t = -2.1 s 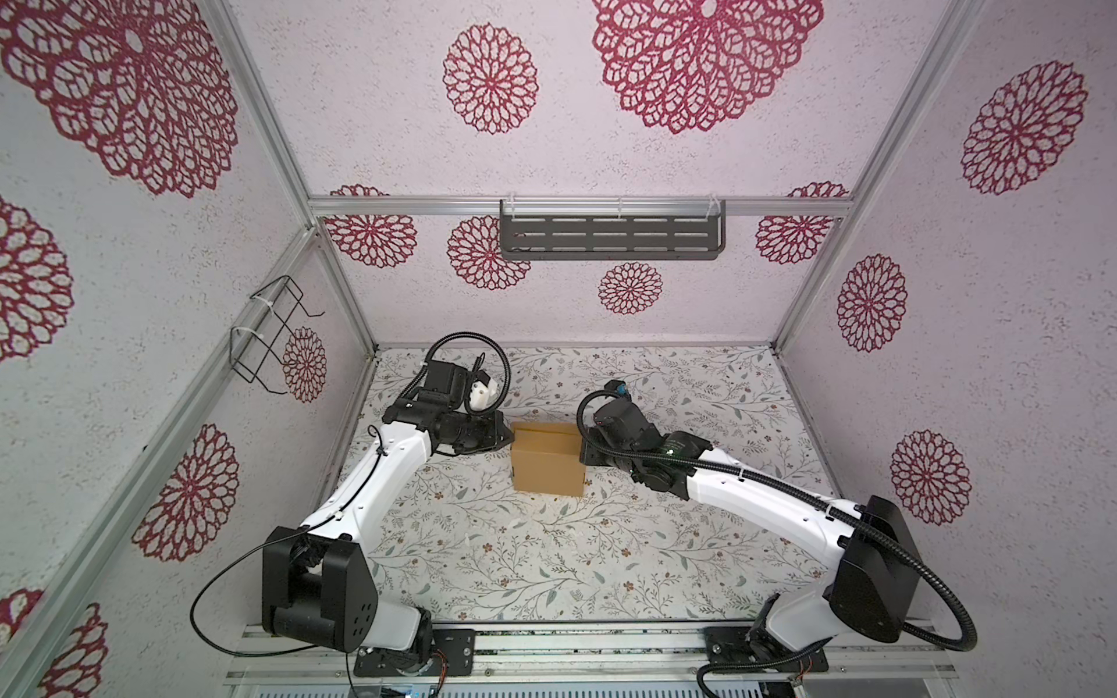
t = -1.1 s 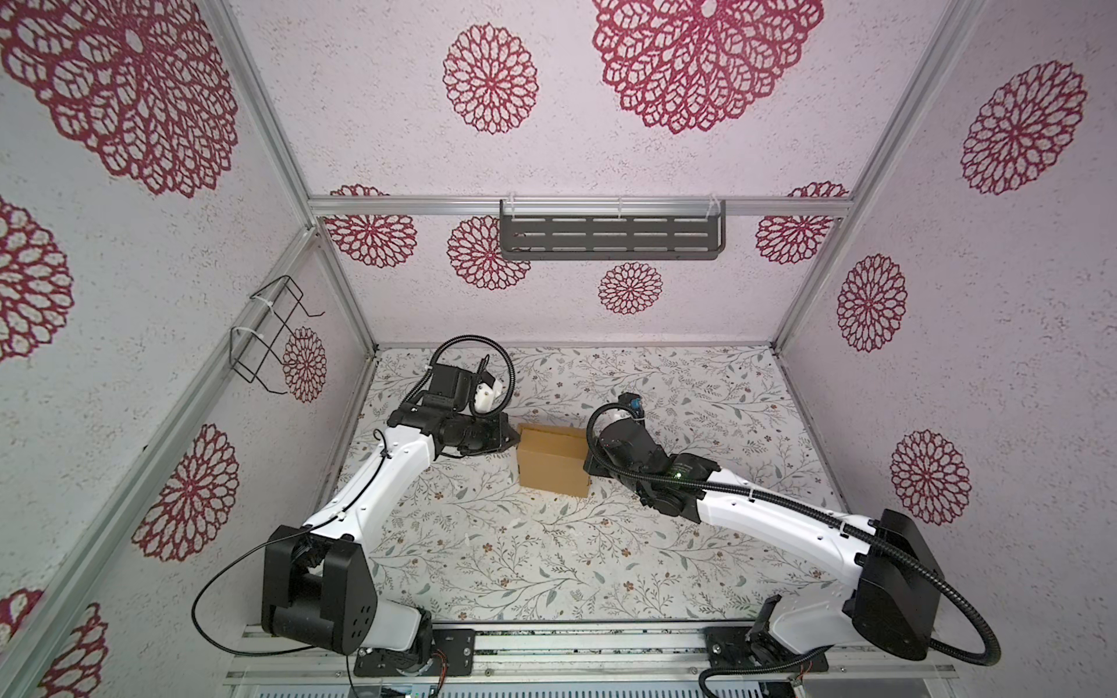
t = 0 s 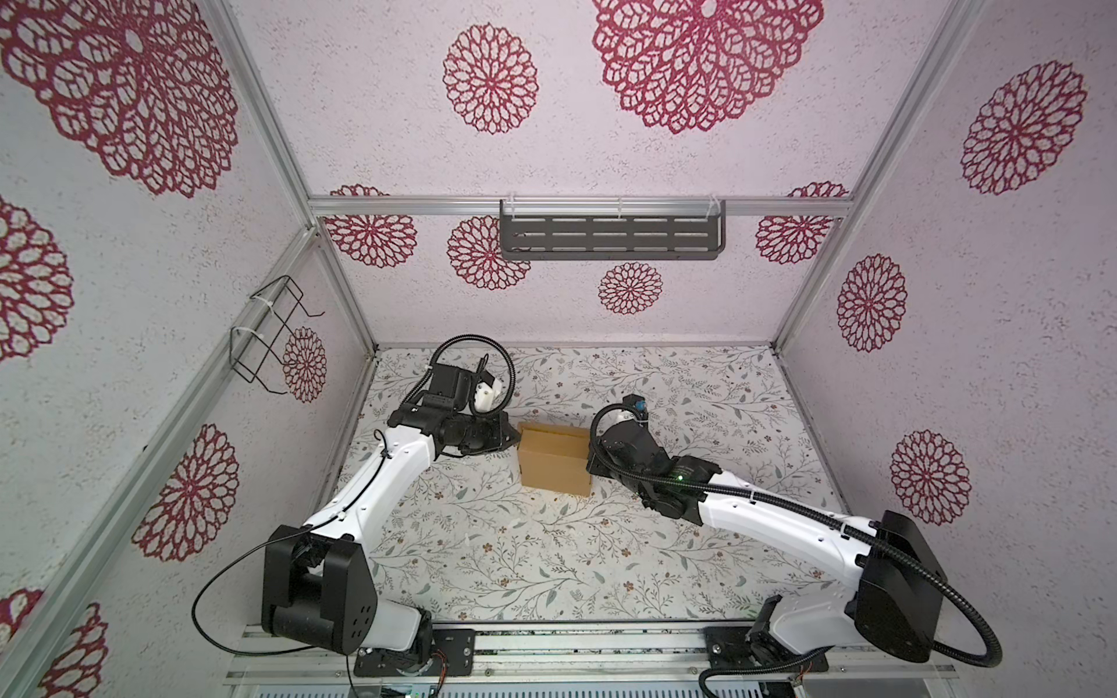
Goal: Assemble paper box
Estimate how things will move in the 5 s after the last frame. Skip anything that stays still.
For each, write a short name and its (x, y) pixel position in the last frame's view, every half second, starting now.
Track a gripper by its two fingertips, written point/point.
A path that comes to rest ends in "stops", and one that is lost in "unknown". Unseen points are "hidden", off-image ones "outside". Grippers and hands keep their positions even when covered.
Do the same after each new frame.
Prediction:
robot's left gripper: (515, 438)/(519, 437) (516, 438)/(519, 438) (516, 439)/(519, 438) (517, 439)/(521, 438) (519, 439)/(522, 438) (519, 439)/(523, 438) (520, 438)/(524, 437) (518, 441)/(523, 440) (517, 442)/(522, 441) (515, 443)/(523, 442) (505, 414)/(516, 413)

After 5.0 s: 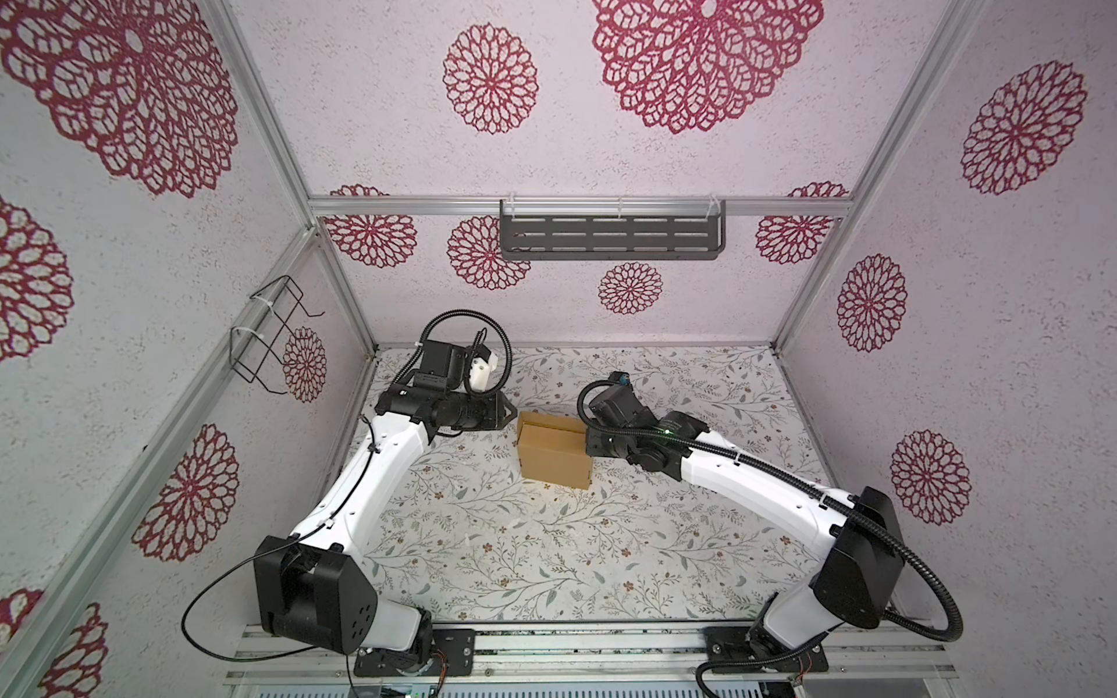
brown cardboard box: (555, 450) (554, 449) (554, 447) (553, 444) (557, 434) (566, 425) stops
robot's left gripper: (505, 414)/(516, 413) (512, 423)/(521, 422) (511, 426)/(521, 425) (512, 421)/(522, 421) (514, 422)/(525, 422) (518, 368)/(535, 379) (544, 359)/(551, 378) (560, 351)/(561, 369) (571, 360)/(572, 371) (568, 364)/(568, 373) (562, 362)/(563, 371)

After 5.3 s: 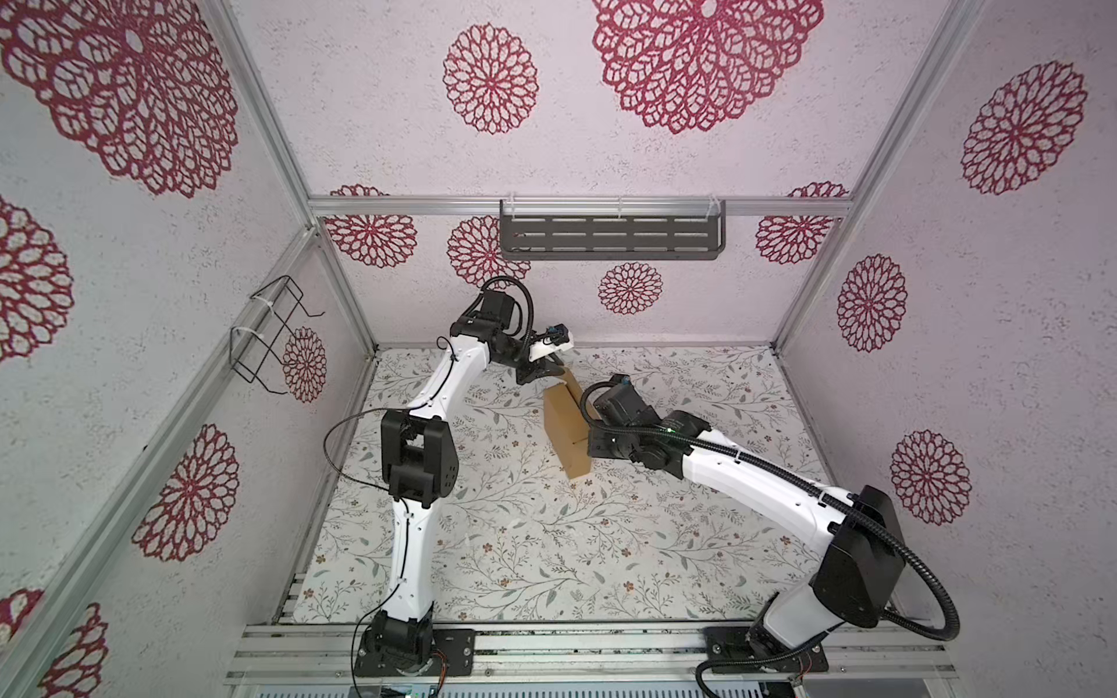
robot's left gripper: (560, 364)/(561, 372) (558, 370)/(559, 371) (548, 377)/(548, 378) (542, 382)/(542, 383) (535, 390)/(536, 391) stops

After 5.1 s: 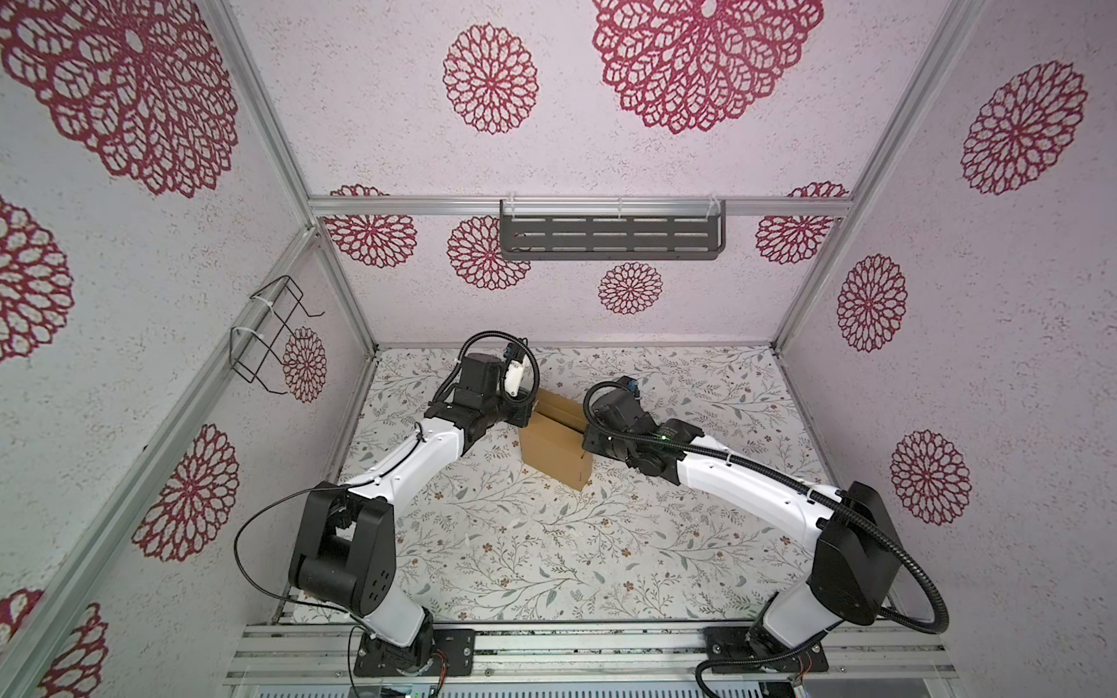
robot's right gripper: (587, 432)/(597, 435) (582, 434)/(592, 435) (548, 473)/(553, 472) (561, 453)/(565, 453) (558, 450)/(562, 450) (554, 451)/(565, 450) (572, 449)/(603, 422) (569, 478)/(586, 444) (563, 450)/(576, 430) stops

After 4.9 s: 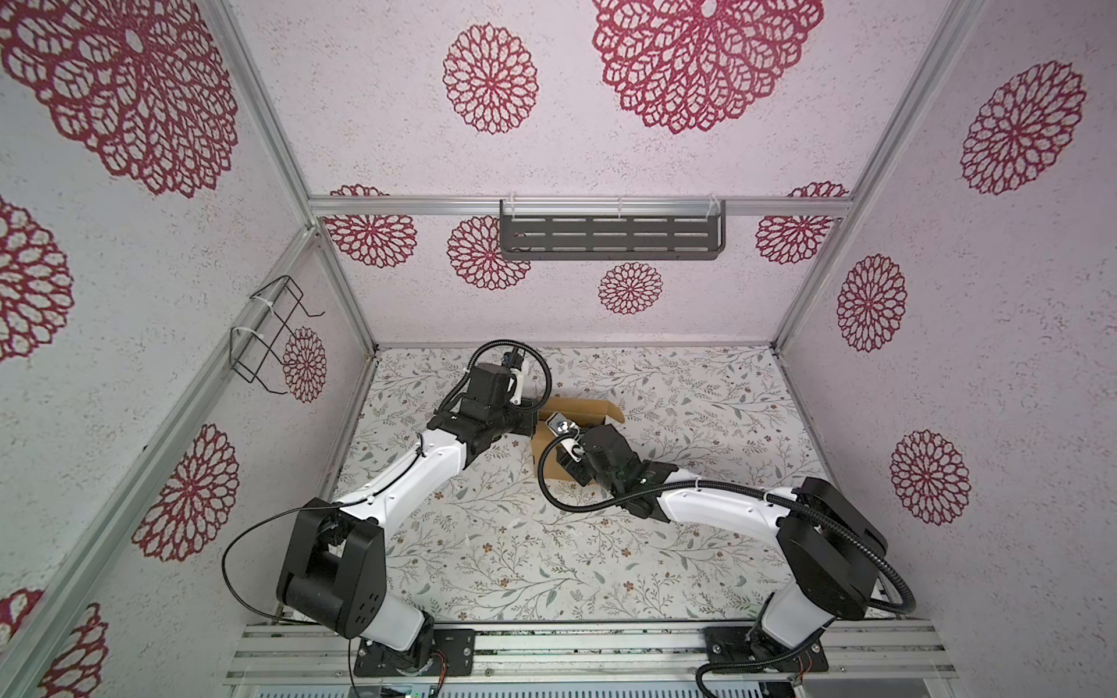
robot's right gripper: (560, 447)/(579, 428) (562, 444)/(581, 427) (562, 444)/(581, 426) (562, 444)/(582, 426) (568, 447)/(592, 427) (631, 411)/(656, 403) (614, 425)/(625, 421) (614, 424)/(618, 423) stops

